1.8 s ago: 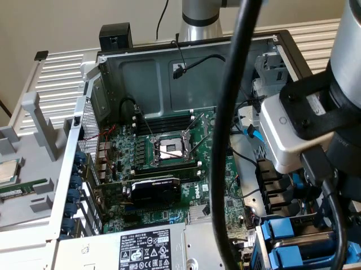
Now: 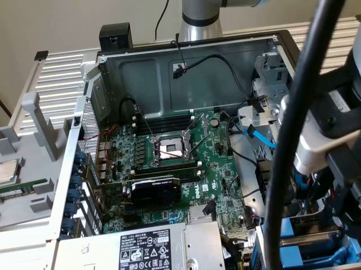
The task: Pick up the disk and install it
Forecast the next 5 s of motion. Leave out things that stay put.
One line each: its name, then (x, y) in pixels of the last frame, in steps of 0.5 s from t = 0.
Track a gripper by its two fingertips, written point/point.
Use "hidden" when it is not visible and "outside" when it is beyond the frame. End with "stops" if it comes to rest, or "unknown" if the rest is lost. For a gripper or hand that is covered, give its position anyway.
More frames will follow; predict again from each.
black robot gripper: (327, 227)/(330, 235) (334, 227)/(336, 235) (337, 228)/(340, 236) (340, 228)/(342, 236) (340, 229)/(342, 237) (339, 230)/(342, 238) (339, 230)/(342, 238) (338, 230)/(341, 237) (336, 229)/(339, 237) (334, 228)/(337, 236) (333, 226)/(336, 234)

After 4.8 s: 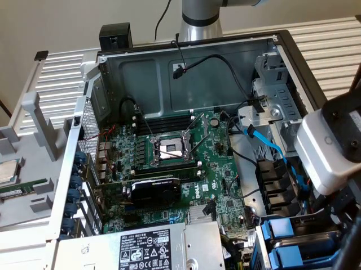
black robot gripper: (333, 227)/(336, 235) (333, 225)/(336, 233) (333, 224)/(336, 232) (333, 223)/(335, 231) (332, 223)/(335, 230) (332, 222)/(335, 230) (332, 221)/(334, 229) (330, 220)/(333, 228) (328, 219)/(331, 226) (326, 217)/(329, 225) (320, 217)/(322, 225)

